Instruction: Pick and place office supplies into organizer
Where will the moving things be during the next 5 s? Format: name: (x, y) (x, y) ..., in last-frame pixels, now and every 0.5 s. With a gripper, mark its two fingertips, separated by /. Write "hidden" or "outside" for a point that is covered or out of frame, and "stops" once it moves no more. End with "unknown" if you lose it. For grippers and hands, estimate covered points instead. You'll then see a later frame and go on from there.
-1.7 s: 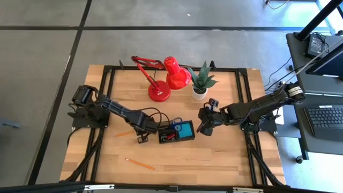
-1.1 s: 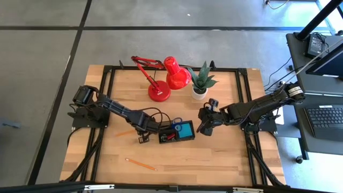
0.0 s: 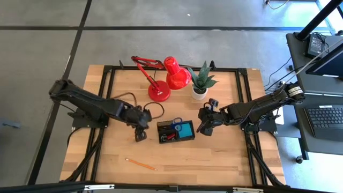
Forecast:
orange pencil: hidden (169, 160) (172, 163) (176, 167) (176, 168) (176, 167) (175, 167) (174, 166) (173, 164) stops
robot's left gripper: (148, 128)/(148, 128) (151, 121)/(151, 121) (151, 120)/(151, 120) (158, 136)/(158, 136) (171, 158)/(171, 158) (177, 168)/(177, 168) (179, 172)/(179, 172) (172, 171)/(172, 171) (167, 169)/(167, 169) (164, 166)/(164, 166) (164, 166)/(164, 166)
robot's right gripper: (198, 117)/(200, 113) (198, 117)/(199, 113) (198, 117)/(199, 113) (198, 117)/(199, 113) (198, 117)/(199, 113) (197, 117)/(198, 113) (197, 117)/(198, 113) (197, 117)/(198, 113) (196, 117)/(198, 113) (196, 118)/(197, 114) (193, 143)/(192, 138)

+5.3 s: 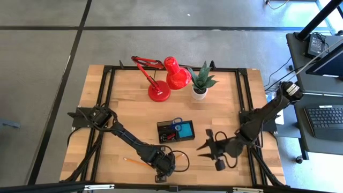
orange pencil: (139, 163) (139, 163) (139, 163) (139, 163) (139, 163) (139, 163) (139, 163) (139, 162) (139, 162) (139, 162) (131, 152)
robot's right gripper: (197, 155)/(196, 150) (199, 155)/(198, 150) (191, 161)/(190, 156) (184, 160)/(183, 156) (183, 157)/(182, 153) stops

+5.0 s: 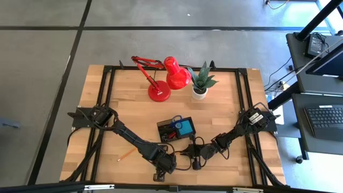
robot's left gripper: (164, 165)/(164, 165) (166, 165)/(166, 165) (163, 166)/(163, 166) (154, 161)/(154, 162) (159, 157)/(159, 158) (163, 158)/(163, 161) (160, 157)/(160, 160) (158, 160)/(158, 160) (158, 161)/(158, 161) (159, 161)/(159, 161) (161, 160)/(161, 160)
robot's right gripper: (182, 155)/(182, 154) (182, 155)/(182, 155) (183, 156)/(183, 155) (182, 156)/(182, 155) (183, 155)/(183, 155) (183, 155)/(183, 155) (183, 156)/(183, 156) (183, 155)/(183, 155) (183, 159)/(182, 154) (187, 160)/(187, 153) (187, 159)/(187, 152)

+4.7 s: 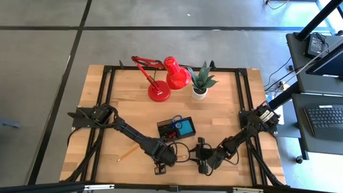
orange pencil: (170, 157) (171, 157) (171, 157) (171, 157) (171, 157) (171, 157) (172, 157) (173, 158) (174, 158) (175, 157) (177, 156)
robot's left gripper: (159, 161)/(159, 161) (161, 160)/(161, 160) (163, 158)/(163, 158) (163, 158)/(163, 158) (165, 155)/(165, 157) (161, 158)/(161, 161) (160, 157)/(161, 160) (158, 156)/(158, 159) (153, 154)/(153, 157) stops
robot's right gripper: (188, 160)/(188, 153) (186, 158)/(187, 152) (186, 156)/(186, 153) (186, 155)/(186, 154) (187, 156)/(187, 155) (188, 157)/(188, 156) (187, 157)/(187, 156) (186, 157)/(186, 157) (190, 156)/(190, 155) (198, 152)/(197, 152) (200, 151)/(200, 150)

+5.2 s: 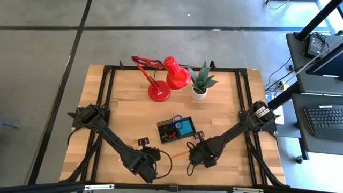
orange pencil: (178, 155) (178, 155) (179, 157) (179, 158) (180, 158) (181, 158) (182, 157) (182, 157) (183, 156) (184, 155) (185, 153)
robot's left gripper: (153, 153)/(153, 155) (153, 153)/(153, 156) (152, 154)/(153, 156) (152, 154)/(153, 156) (152, 154)/(153, 156) (150, 157)/(150, 159) stops

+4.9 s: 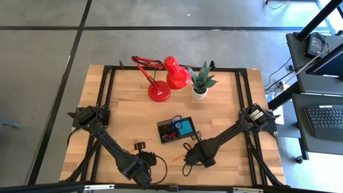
orange pencil: (185, 154) (182, 149) (176, 137) (175, 126) (174, 118) (171, 121) stops
robot's left gripper: (149, 158)/(150, 160) (147, 159)/(147, 162) (142, 159)/(143, 161) stops
robot's right gripper: (200, 149)/(200, 149) (198, 143)/(198, 143) (194, 130)/(193, 130) (188, 114)/(188, 114) (189, 109)/(189, 109) (184, 112)/(183, 111) (183, 114)/(182, 114) (183, 116)/(181, 115) (184, 116)/(181, 114) (185, 117)/(179, 115) (190, 130)/(188, 122)

